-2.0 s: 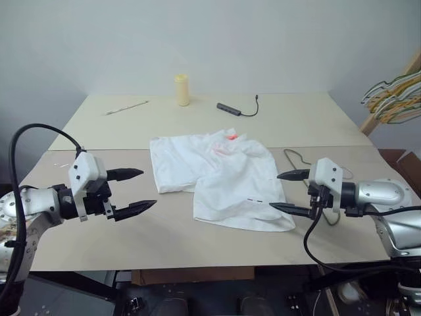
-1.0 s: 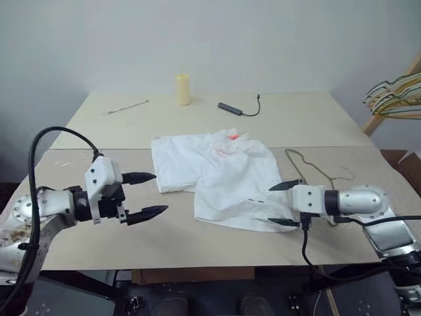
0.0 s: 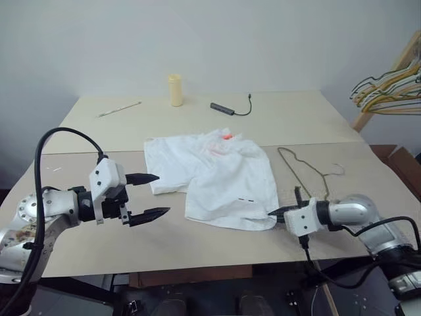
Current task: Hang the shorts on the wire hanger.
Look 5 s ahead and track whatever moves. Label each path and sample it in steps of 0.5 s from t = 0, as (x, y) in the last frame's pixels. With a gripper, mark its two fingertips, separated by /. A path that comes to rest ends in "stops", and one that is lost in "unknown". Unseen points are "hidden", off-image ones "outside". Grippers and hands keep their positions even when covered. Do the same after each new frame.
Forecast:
white shorts: (215, 179) (196, 173) (184, 172) (184, 179) (186, 188) (181, 189) (175, 185) (160, 181) (155, 185) (150, 185) (154, 181)
olive wire hanger: (312, 178) (311, 177) (309, 176) (305, 174) (302, 173) (295, 171) (294, 170) (290, 169) (288, 168) (286, 168) (291, 170)
left gripper: (160, 178)/(170, 208) (152, 164)/(165, 193) (153, 161)/(166, 189) (181, 176)/(189, 205) (216, 204)/(222, 228) (208, 229)/(213, 244) (192, 225)/(193, 228) (158, 216)/(160, 220) (148, 225)/(148, 229) (138, 227)/(139, 231) (136, 220)/(138, 224)
right gripper: (267, 214)/(271, 218) (199, 192)/(201, 196) (178, 182)/(180, 195) (225, 191)/(228, 222) (250, 190)/(252, 221) (257, 194)/(258, 226) (255, 189)/(255, 220) (237, 172)/(236, 200) (207, 161)/(213, 179) (194, 163)/(200, 168) (209, 171)/(214, 177)

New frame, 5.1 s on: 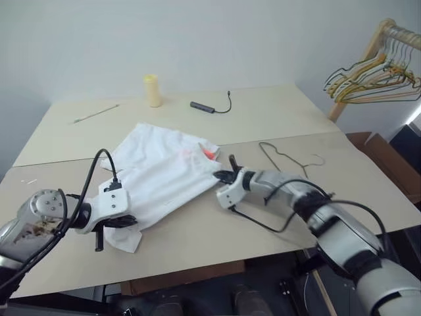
white shorts: (155, 180) (172, 178) (171, 186) (172, 188) (173, 188) (170, 189) (167, 199) (168, 207) (166, 210) (163, 213) (161, 216)
olive wire hanger: (292, 170) (288, 169) (289, 169) (292, 170) (294, 171) (292, 171) (294, 171) (294, 171) (291, 170) (288, 169) (284, 167)
left gripper: (136, 219)/(137, 223) (141, 200)/(142, 203) (135, 217)/(133, 231) (139, 223)/(139, 244) (142, 231)/(144, 245) (138, 241)/(139, 245) (131, 257)/(131, 261) (132, 267)/(133, 271) (143, 236)/(145, 248) (159, 199)/(165, 221) (174, 167)/(183, 196)
right gripper: (212, 173)/(216, 178) (231, 207)/(234, 212) (231, 205)/(234, 210) (232, 206)/(234, 211) (232, 207)/(235, 211) (231, 208)/(233, 212) (230, 213)/(233, 218) (232, 221)/(236, 224) (258, 211)/(262, 218) (284, 203)/(288, 208) (305, 191)/(308, 197)

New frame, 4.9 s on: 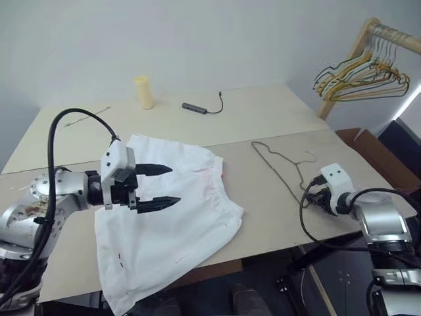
white shorts: (161, 216) (158, 218) (152, 223) (149, 224) (149, 224) (157, 222) (156, 222) (149, 224) (145, 226) stops
olive wire hanger: (285, 168) (280, 163) (259, 161) (253, 160) (253, 162) (256, 163) (271, 143) (242, 128) (224, 140) (221, 142) (213, 143)
left gripper: (173, 170)/(181, 199) (180, 158)/(191, 183) (178, 136)/(191, 158) (179, 142)/(191, 164) (175, 149)/(187, 172) (173, 148)/(186, 171) (175, 139)/(188, 159) (174, 124)/(186, 142) (185, 152)/(191, 171) (187, 169)/(187, 175) (180, 169)/(181, 172)
right gripper: (305, 196)/(309, 201) (305, 174)/(303, 184) (294, 162)/(300, 179) (268, 175)/(260, 186) (263, 182)/(259, 187) (276, 183)/(274, 187) (291, 172)/(289, 174) (280, 155)/(279, 158) (268, 157)/(267, 161) (266, 155)/(265, 159) (260, 154)/(256, 177)

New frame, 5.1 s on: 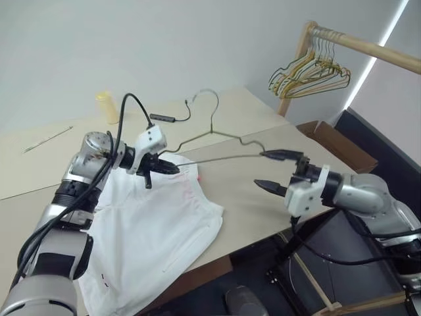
white shorts: (145, 226) (152, 223) (156, 220) (157, 220) (159, 219) (165, 217) (171, 215) (175, 213) stops
olive wire hanger: (212, 144) (219, 160) (225, 166) (236, 171) (272, 186) (266, 192) (271, 192) (280, 192) (271, 184) (259, 186) (247, 178)
left gripper: (179, 169)/(180, 172) (183, 176)/(184, 180) (187, 178)/(187, 184) (181, 171)/(182, 187) (159, 157)/(166, 185) (158, 164)/(165, 193) (154, 166)/(161, 195) (152, 167)/(160, 196) (153, 167)/(161, 196) (153, 168)/(162, 197) (149, 169)/(159, 197)
right gripper: (259, 153)/(254, 181) (257, 163)/(252, 185) (251, 178)/(248, 188) (259, 194)/(256, 199) (280, 217)/(277, 220) (274, 223)/(272, 226) (280, 222)/(277, 226) (288, 223)/(285, 226) (278, 214)/(275, 217) (269, 216)/(266, 219) (258, 207)/(256, 209)

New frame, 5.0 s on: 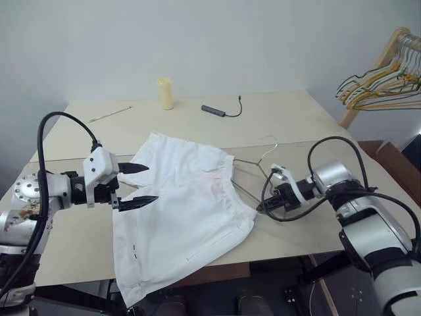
white shorts: (178, 211) (179, 208) (179, 205) (172, 212) (168, 214) (165, 213) (163, 212) (161, 213) (167, 214) (178, 215) (186, 216)
olive wire hanger: (247, 178) (242, 166) (213, 150) (203, 159) (201, 156) (194, 146) (190, 134) (190, 136) (187, 142) (185, 149) (182, 157)
left gripper: (149, 169)/(159, 197) (147, 160)/(156, 189) (137, 132)/(145, 163) (155, 149)/(153, 175) (159, 164)/(162, 171) (156, 165)/(159, 167) (154, 161)/(156, 163) (153, 163)/(155, 165) (151, 169)/(153, 171) (150, 175)/(151, 177) (147, 181)/(149, 183)
right gripper: (258, 207)/(256, 209) (252, 192)/(250, 195) (238, 176)/(235, 180) (232, 180)/(230, 184) (236, 177)/(233, 186) (263, 170)/(253, 186) (265, 173)/(248, 185) (221, 184)/(214, 190) (220, 186)/(218, 188) (230, 181)/(229, 184) (239, 177)/(238, 180)

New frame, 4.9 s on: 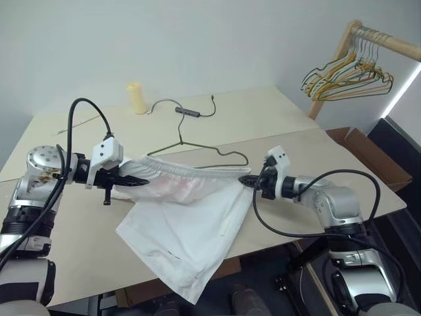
white shorts: (186, 216) (187, 216) (189, 215) (194, 207) (199, 203) (203, 204) (205, 205) (205, 207) (212, 208) (242, 200) (293, 184)
olive wire hanger: (183, 155) (181, 161) (182, 172) (187, 163) (190, 156) (195, 156) (199, 158) (201, 159) (218, 157) (275, 149) (352, 142)
left gripper: (148, 180)/(149, 182) (144, 182)/(145, 184) (141, 188)/(143, 190) (149, 181)/(151, 183) (154, 176)/(156, 178) (159, 174)/(160, 176) (161, 176)/(163, 178) (162, 176)/(164, 178) (162, 145)/(173, 168) (161, 84)/(173, 112) (187, 84)/(199, 109)
right gripper: (239, 178)/(238, 180) (240, 174)/(239, 176) (241, 171)/(240, 172) (243, 166)/(238, 177) (253, 162)/(242, 185) (245, 156)/(240, 183) (234, 159)/(227, 187) (229, 172)/(225, 179) (243, 179)/(239, 183) (284, 183)/(281, 186) (337, 173)/(334, 176)

